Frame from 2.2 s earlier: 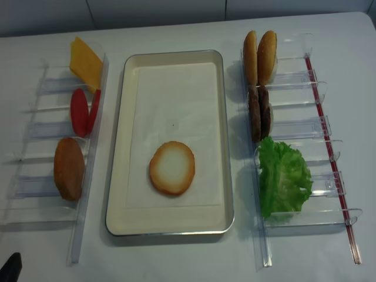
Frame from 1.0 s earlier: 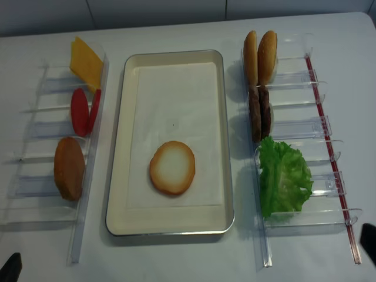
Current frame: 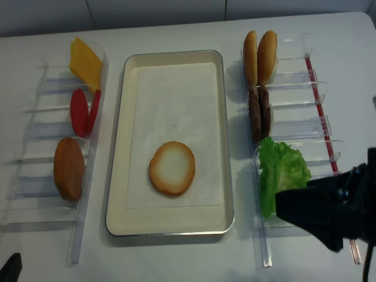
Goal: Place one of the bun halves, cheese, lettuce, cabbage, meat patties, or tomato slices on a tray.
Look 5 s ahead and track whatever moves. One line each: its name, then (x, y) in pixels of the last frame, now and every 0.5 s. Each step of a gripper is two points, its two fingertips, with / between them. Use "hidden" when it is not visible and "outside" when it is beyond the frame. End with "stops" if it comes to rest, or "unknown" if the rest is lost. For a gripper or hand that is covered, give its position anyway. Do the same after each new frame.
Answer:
round green lettuce leaf: (269, 178) (269, 178) (269, 178) (269, 178) (269, 178) (269, 178) (269, 179) (270, 179) (272, 176) (256, 169) (229, 159)
right gripper: (277, 213)/(277, 196) (269, 183)/(268, 169) (249, 167)/(245, 152) (252, 165)/(262, 157) (255, 164)/(279, 162) (259, 165)/(280, 165) (264, 168)/(277, 167) (269, 169)/(275, 167) (272, 166)/(278, 164) (257, 158)/(261, 157) (228, 148)/(233, 147)

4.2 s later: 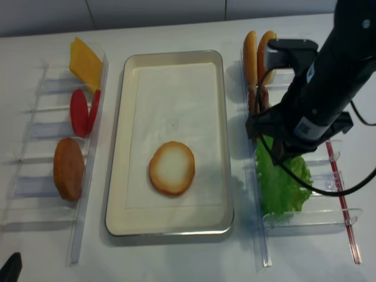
round green lettuce leaf: (273, 175) (245, 165) (218, 155) (187, 156) (161, 164) (152, 166) (156, 168) (164, 172) (167, 172) (170, 172) (173, 171)
right gripper: (274, 164)/(278, 163) (245, 154)/(250, 153) (217, 144)/(222, 143) (185, 146)/(190, 145) (158, 154)/(162, 152) (148, 156)/(153, 155) (156, 157)/(161, 156) (170, 160)/(174, 159) (172, 162)/(177, 160) (171, 164)/(178, 161) (168, 167)/(179, 163)

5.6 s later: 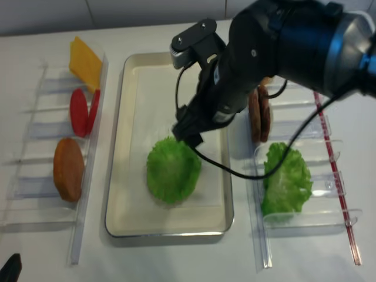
right gripper: (190, 147)/(202, 142) (237, 147)/(248, 139) (264, 146)/(274, 137) (295, 173)/(298, 161) (325, 200)/(323, 186) (350, 239)/(349, 225) (370, 272)/(371, 259) (372, 276)/(372, 262) (373, 274)/(373, 260) outside outside

